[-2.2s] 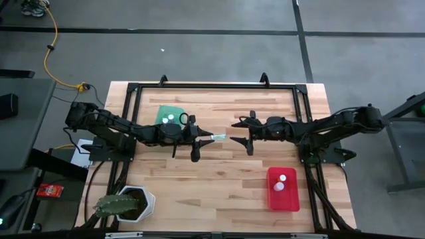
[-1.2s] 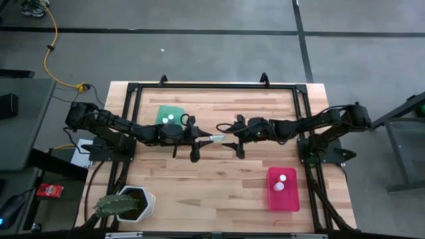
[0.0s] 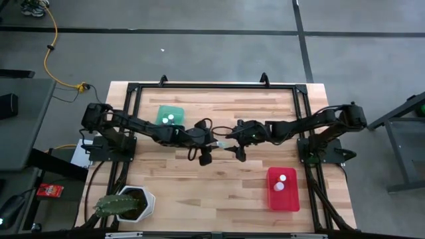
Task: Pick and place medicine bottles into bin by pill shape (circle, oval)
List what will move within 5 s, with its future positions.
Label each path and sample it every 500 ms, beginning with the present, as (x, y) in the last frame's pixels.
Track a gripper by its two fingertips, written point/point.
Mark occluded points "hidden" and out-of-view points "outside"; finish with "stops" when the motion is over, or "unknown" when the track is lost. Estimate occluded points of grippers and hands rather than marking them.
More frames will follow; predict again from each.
small white-capped medicine bottle: (220, 144) (222, 145) (223, 145) (223, 145) (223, 144) (223, 144) (223, 144) (223, 144) (224, 143) (227, 137) (230, 131)
robot's left gripper: (218, 142)/(218, 146) (218, 143)/(218, 147) (216, 143)/(217, 148) (217, 142)/(218, 147) (217, 141)/(218, 146) (217, 141)/(218, 146) (217, 141)/(218, 146) (214, 139)/(216, 148) (200, 127)/(203, 134) (190, 127)/(190, 135) (190, 129)/(190, 137)
robot's right gripper: (225, 148)/(226, 138) (222, 151)/(222, 141) (221, 151)/(221, 141) (221, 151)/(221, 141) (221, 148)/(221, 143) (221, 148)/(221, 144) (221, 148)/(221, 144) (221, 148)/(221, 144) (225, 146)/(225, 142) (224, 145)/(224, 140) (232, 133)/(232, 129)

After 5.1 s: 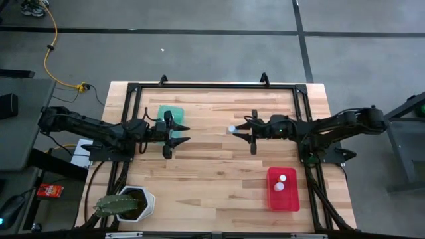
small white-capped medicine bottle: (231, 130) (244, 159) (257, 187) (268, 197) (278, 195) hidden (287, 198) stops
robot's left gripper: (190, 129)/(190, 137) (190, 129)/(190, 137) (190, 129)/(190, 137) (190, 129)/(191, 137) (190, 129)/(191, 137) (190, 129)/(191, 137) (190, 129)/(190, 137) (190, 128)/(191, 136) (190, 129)/(191, 137) (186, 123)/(187, 130) (167, 122)/(167, 122)
robot's right gripper: (233, 133)/(233, 129) (232, 133)/(233, 129) (249, 186)/(248, 183) (281, 199)/(283, 195) (289, 198)/(291, 195) (285, 195)/(289, 192) (282, 181)/(285, 175) (252, 153)/(254, 147) (240, 135)/(241, 127) (241, 130)/(243, 123) (241, 130)/(243, 123)

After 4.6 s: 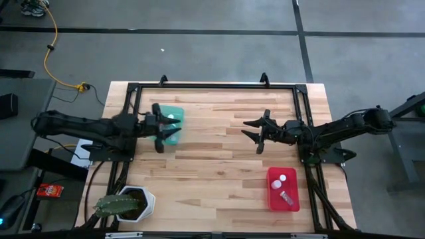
robot's left gripper: (182, 121)/(182, 128) (166, 123)/(166, 123) (167, 128)/(167, 128) stops
robot's right gripper: (241, 130)/(243, 123) (241, 130)/(243, 123) (242, 130)/(243, 123) (254, 129)/(255, 123) (260, 133)/(260, 132) (265, 132)/(265, 132) stops

